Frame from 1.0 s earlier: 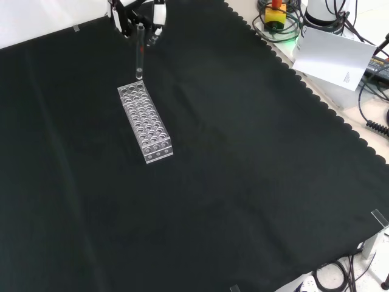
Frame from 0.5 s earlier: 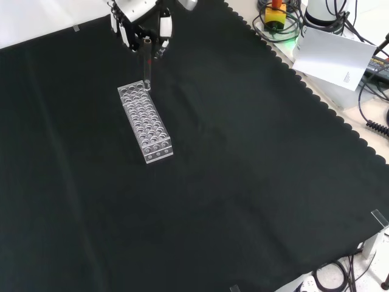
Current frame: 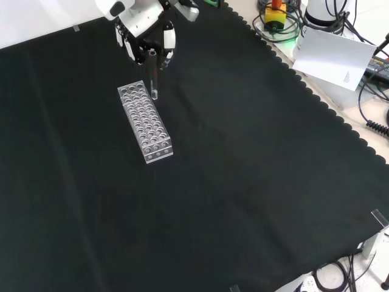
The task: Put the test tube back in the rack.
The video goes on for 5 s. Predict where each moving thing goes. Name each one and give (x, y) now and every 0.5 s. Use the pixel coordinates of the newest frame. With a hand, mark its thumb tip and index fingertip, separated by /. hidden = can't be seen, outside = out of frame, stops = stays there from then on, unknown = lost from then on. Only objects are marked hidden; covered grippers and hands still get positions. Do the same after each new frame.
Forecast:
clear glass test tube: (154, 75) (156, 84) (156, 90) (156, 95) (154, 96) (153, 96) (152, 97) (152, 98) (152, 99) (153, 101) (153, 104)
black and white robot hand: (162, 68)/(148, 62) (164, 78)/(150, 73) (162, 84)/(149, 80) (162, 89)/(148, 86) (161, 90)/(147, 88) (159, 90)/(145, 88) (158, 91)/(143, 89) (158, 91)/(144, 89) (159, 92)/(144, 90) (159, 94)/(145, 92) (159, 97)/(145, 96)

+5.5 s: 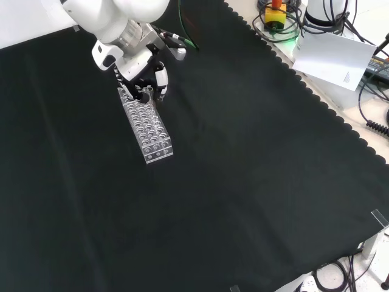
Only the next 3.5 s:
clear glass test tube: (153, 106) (154, 110) (155, 113) (156, 116) (155, 117) stops
black and white robot hand: (159, 100)/(145, 99) (161, 104)/(146, 102) (162, 107)/(148, 106) (163, 110)/(146, 109) (163, 109)/(134, 111) (164, 109)/(122, 112) (163, 94)/(111, 95) (162, 74)/(104, 70)

